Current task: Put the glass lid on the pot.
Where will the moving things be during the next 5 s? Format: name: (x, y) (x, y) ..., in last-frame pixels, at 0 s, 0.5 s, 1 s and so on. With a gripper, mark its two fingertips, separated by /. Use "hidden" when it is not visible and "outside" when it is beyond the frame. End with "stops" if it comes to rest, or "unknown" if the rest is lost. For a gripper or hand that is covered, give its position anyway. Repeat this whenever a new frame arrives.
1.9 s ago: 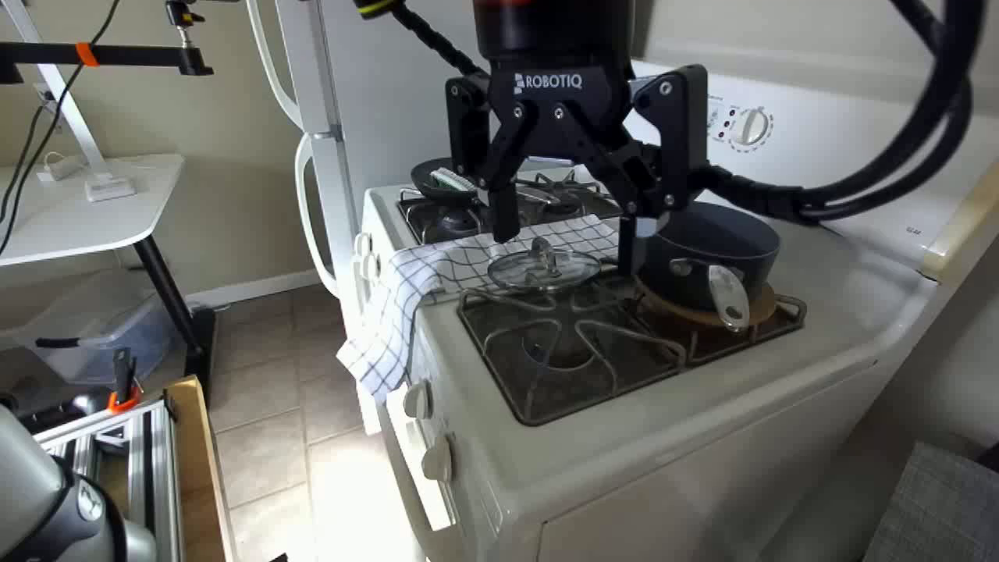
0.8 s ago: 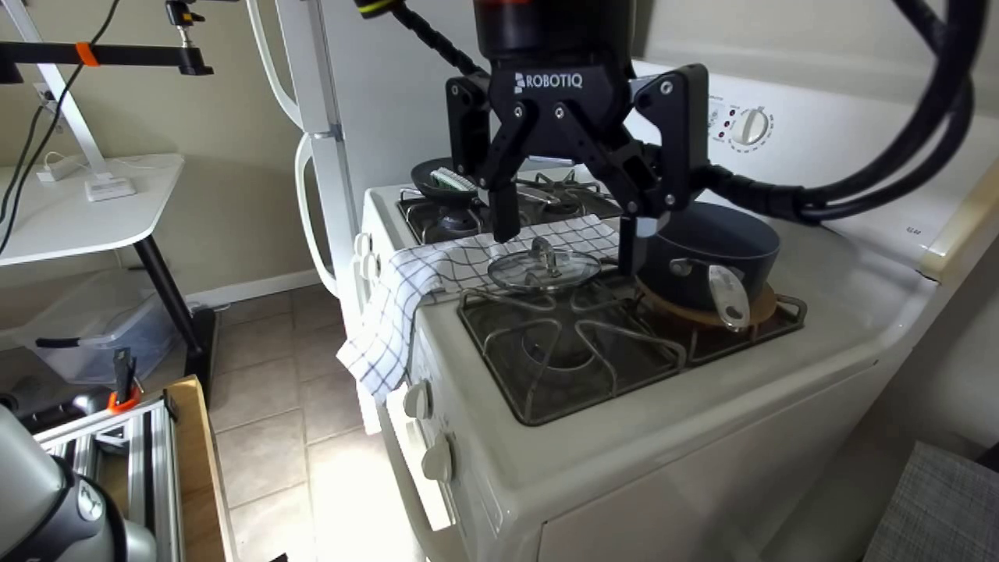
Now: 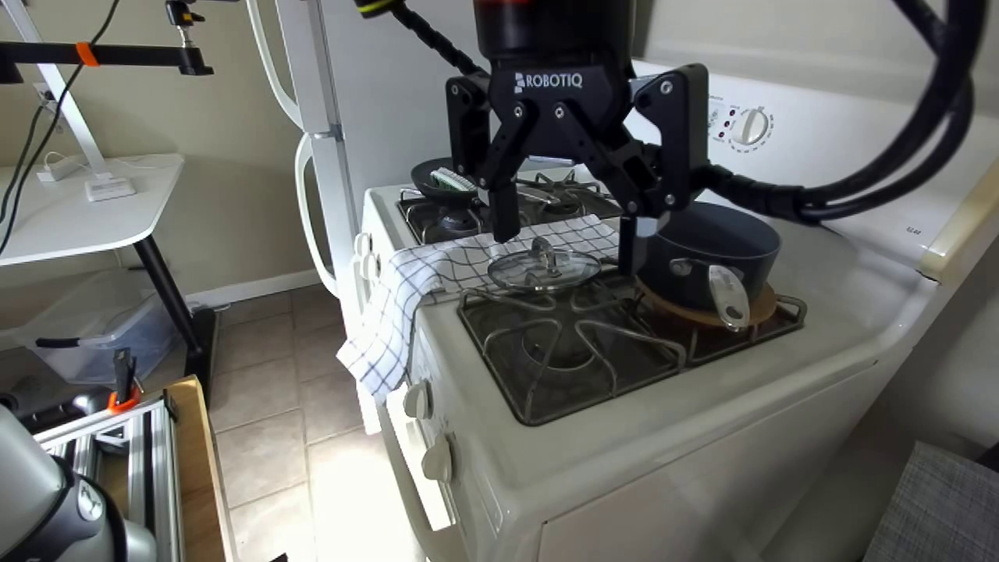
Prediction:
gripper: (630, 270)/(513, 242) (630, 270)/(513, 242) (630, 270)/(513, 242) (630, 270)/(513, 242) (628, 267)/(511, 241) (598, 245)/(503, 240) (595, 226)/(519, 235) (595, 233)/(523, 242) (584, 237)/(523, 249) (577, 243)/(530, 253) (553, 252)/(531, 257)

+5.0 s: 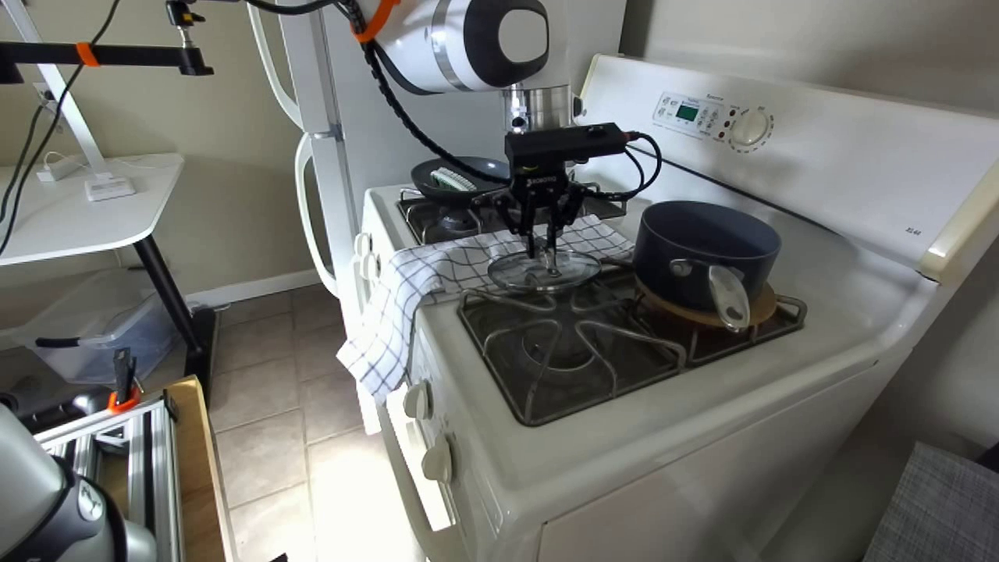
glass lid with metal handle: (543, 269) (543, 267) (541, 262) (549, 256) (556, 233) (600, 188) (636, 176) (662, 181) (692, 192) (717, 202) (717, 206)
gripper: (553, 252)/(531, 257) (547, 254)/(536, 256) (547, 243)/(536, 245) (555, 244)/(542, 245) (562, 215)/(548, 217) (600, 166)/(585, 168) (619, 156)/(604, 158) (657, 163)/(642, 164) (715, 156)/(699, 157) (727, 187)/(712, 187) (728, 186)/(714, 185)

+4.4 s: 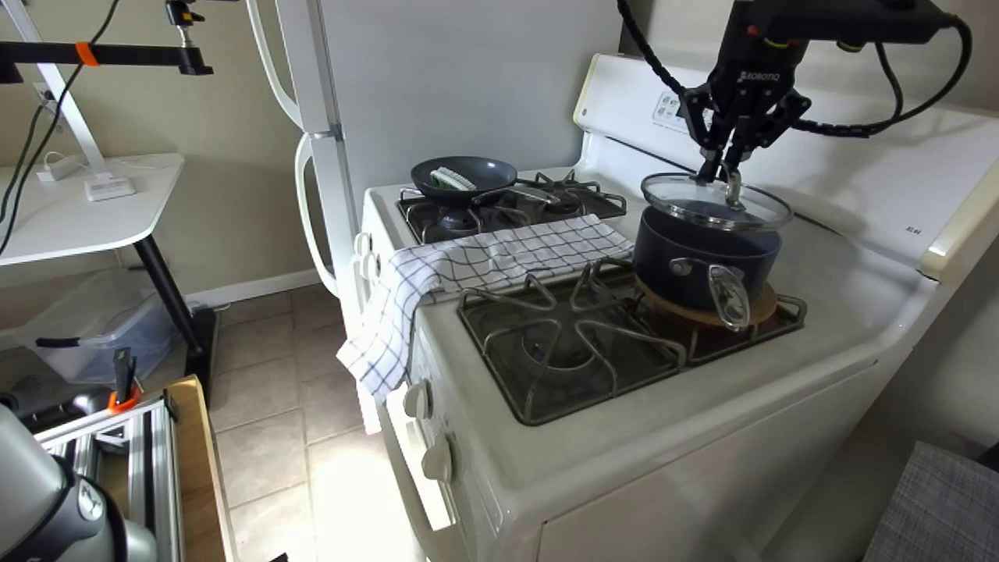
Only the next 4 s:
glass lid with metal handle: (716, 201) (717, 206) (718, 210) (718, 214) (717, 217) (717, 221) (718, 225) stops
gripper: (725, 183)/(711, 183) (729, 186)/(716, 186) (729, 188)/(715, 187) (728, 197)/(714, 196) (724, 201)/(710, 200) (727, 205)/(712, 204) (729, 208)/(715, 207) (721, 209)/(707, 209) (727, 211)/(703, 210)

